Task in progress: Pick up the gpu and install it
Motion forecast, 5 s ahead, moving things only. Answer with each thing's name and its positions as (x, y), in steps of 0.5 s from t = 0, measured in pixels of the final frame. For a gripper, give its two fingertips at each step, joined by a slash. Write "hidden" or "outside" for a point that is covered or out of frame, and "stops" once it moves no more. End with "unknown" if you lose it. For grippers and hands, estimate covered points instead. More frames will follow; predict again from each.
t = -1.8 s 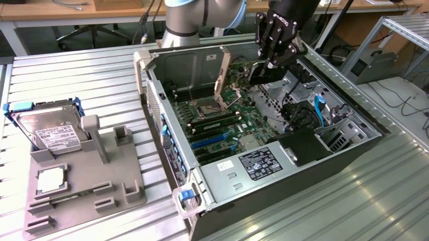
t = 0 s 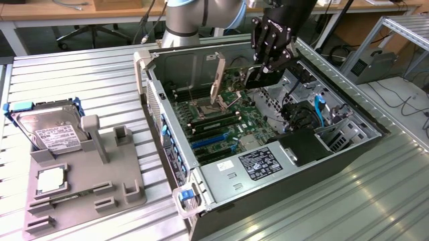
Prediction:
graphics card with metal bracket: (247, 76) (239, 84) (235, 91) (233, 95) (231, 98) (231, 98) (230, 100) (229, 101) (230, 104) (230, 106) (228, 107)
gripper: (257, 70)/(261, 75) (248, 76)/(252, 82) (243, 85)/(247, 90) (242, 88)/(245, 94) (241, 90)/(244, 96) (241, 90)/(244, 96) (239, 91)/(242, 96) (239, 92)/(243, 98) (240, 94)/(244, 100) (239, 96)/(243, 101) (238, 99)/(241, 104)

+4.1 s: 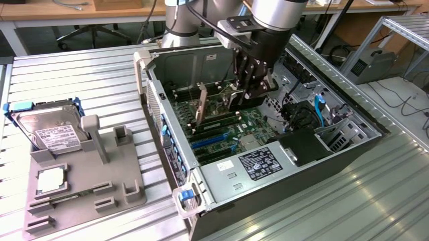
graphics card with metal bracket: (231, 104) (229, 106) (228, 107) (227, 108) (225, 110) (224, 112) (223, 114) stops
gripper: (240, 94)/(244, 100) (239, 96)/(243, 102) (237, 99)/(241, 105) (237, 100)/(240, 106) (235, 101)/(238, 107) (233, 103)/(236, 109) (232, 105)/(235, 111) stops

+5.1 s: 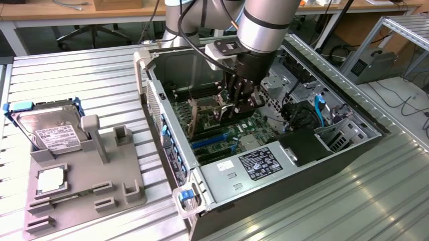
graphics card with metal bracket: (222, 116) (219, 116) (218, 117) (218, 118) (217, 120) (215, 122) (214, 123) (213, 124) stops
gripper: (231, 107)/(234, 112) (229, 107)/(232, 113) (228, 108)/(231, 113) (228, 109)/(231, 115) (226, 112)/(229, 118) (226, 113)/(229, 119) (224, 113)/(228, 119) (224, 115)/(227, 121) (223, 116)/(226, 122) stops

